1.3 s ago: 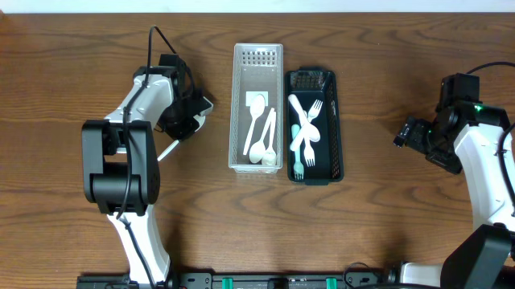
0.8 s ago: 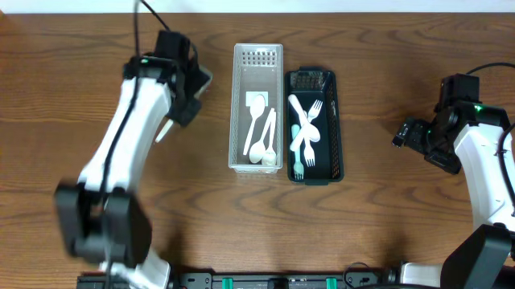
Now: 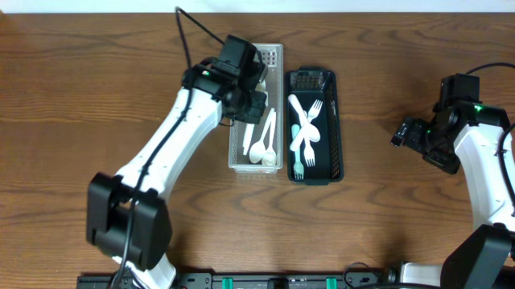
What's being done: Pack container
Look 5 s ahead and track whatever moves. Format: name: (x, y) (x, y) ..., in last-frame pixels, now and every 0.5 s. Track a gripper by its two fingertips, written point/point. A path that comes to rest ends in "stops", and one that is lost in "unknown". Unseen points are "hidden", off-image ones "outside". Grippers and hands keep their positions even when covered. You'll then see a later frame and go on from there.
white plastic spoon: (253, 116) (244, 120) stops
robot's left gripper: (252, 111)/(257, 112) (230, 89)/(253, 94) (124, 117)/(174, 124) (85, 155)/(149, 160) stops
robot's right gripper: (398, 142)/(435, 161) (398, 139)/(436, 155) (408, 101)/(459, 100) (420, 152)/(481, 143) (418, 155)/(478, 146) (415, 159)/(474, 151) (423, 157)/(481, 157) (394, 179)/(441, 182) (383, 183)/(424, 185) (379, 184)/(420, 187) (379, 184)/(420, 187)

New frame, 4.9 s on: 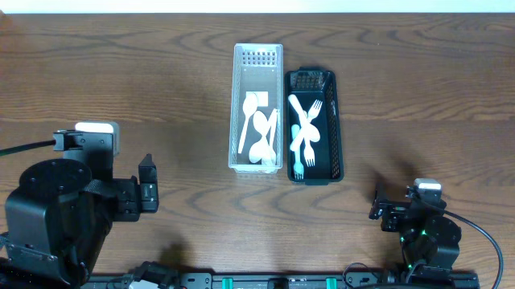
robot's left gripper: (85, 154)/(149, 159) (85, 154)/(149, 159) (56, 168)/(119, 156) (100, 174)/(148, 162) (121, 185)/(162, 173) stops

